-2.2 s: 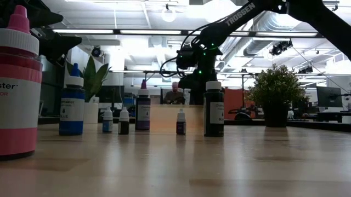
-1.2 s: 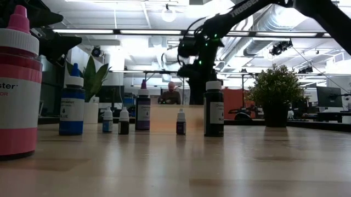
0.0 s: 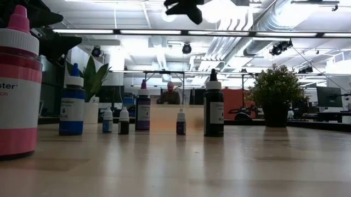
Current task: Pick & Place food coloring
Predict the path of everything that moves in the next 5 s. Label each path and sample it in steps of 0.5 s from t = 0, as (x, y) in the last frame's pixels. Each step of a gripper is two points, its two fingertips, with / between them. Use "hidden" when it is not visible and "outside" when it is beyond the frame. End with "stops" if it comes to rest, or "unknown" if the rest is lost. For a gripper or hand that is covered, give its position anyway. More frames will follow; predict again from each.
robot's right gripper: (163, 5)/(165, 13) (166, 6)/(168, 13) (189, 33)/(194, 37) (216, 55)/(223, 56) (209, 62)/(219, 63) (210, 62)/(229, 66) (206, 76)/(226, 78) (207, 90)/(227, 91) (206, 88)/(226, 90) (210, 89)/(224, 91) (212, 89)/(222, 90)

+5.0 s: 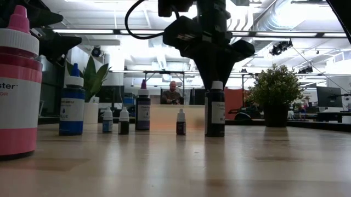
black food coloring bottle: (216, 106) (210, 97) (199, 56) (185, 42) (171, 29) (168, 50) (164, 72) (167, 93) (181, 103) (190, 107) (195, 108)
robot's right gripper: (212, 89)/(222, 90) (207, 81)/(215, 83) (200, 42)/(207, 46) (184, 19)/(190, 22) (175, 19)/(179, 22) (172, 37)/(174, 39) (165, 58)/(168, 59) (167, 85)/(171, 86) (182, 93)/(186, 93) (188, 97)/(193, 97) (192, 98)/(197, 98)

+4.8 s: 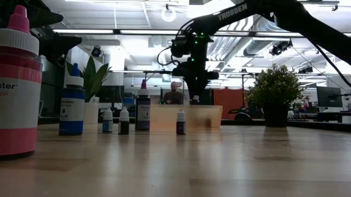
robot's right gripper: (192, 98)/(197, 98) (193, 99)/(198, 99) (190, 100)/(195, 100) (190, 100)/(196, 100) (184, 87)/(191, 88) (183, 63)/(189, 63) (169, 18)/(169, 25) outside/(165, 10) (141, 8)/(141, 20) (110, 15)/(110, 28) outside/(91, 13)

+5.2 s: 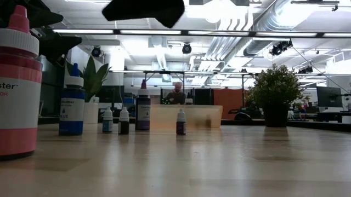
pink food coloring bottle: (15, 89) (15, 89) (15, 89) (15, 89) (15, 89) (15, 89) (15, 89) (16, 88) (33, 69) (53, 45) (77, 26)
robot's right gripper: outside/(106, 18) outside/(103, 14) outside/(97, 22) outside/(74, 26) outside/(43, 41) outside/(32, 52) outside/(31, 57) outside/(22, 54) outside/(23, 50) outside/(9, 1) outside/(85, 6)

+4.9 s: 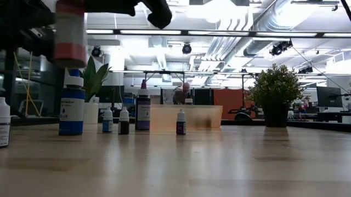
pink food coloring bottle: (70, 25) (104, 31) (139, 36) (153, 56) (158, 66) (166, 80) (166, 86) (161, 99) (156, 106) stops
robot's right gripper: outside/(75, 6) (100, 15)/(110, 20) (132, 22)/(140, 24) (150, 46)/(157, 48) (150, 55)/(156, 56) (163, 67)/(169, 69) (161, 73)/(166, 75) (160, 86)/(166, 88) (152, 92)/(158, 93) (151, 94)/(157, 95) (150, 94)/(156, 95)

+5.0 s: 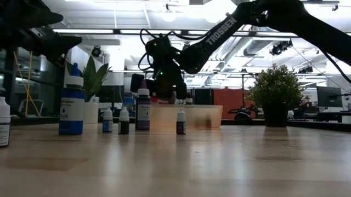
robot's right gripper: (150, 94)/(156, 95) (149, 94)/(155, 95) (146, 94)/(155, 96) (147, 90)/(158, 90) (152, 64)/(163, 63) (158, 21)/(166, 21) (152, 14)/(156, 20) (167, 39)/(173, 49) (178, 57)/(194, 65) (173, 95)/(190, 99) (174, 111)/(191, 114)

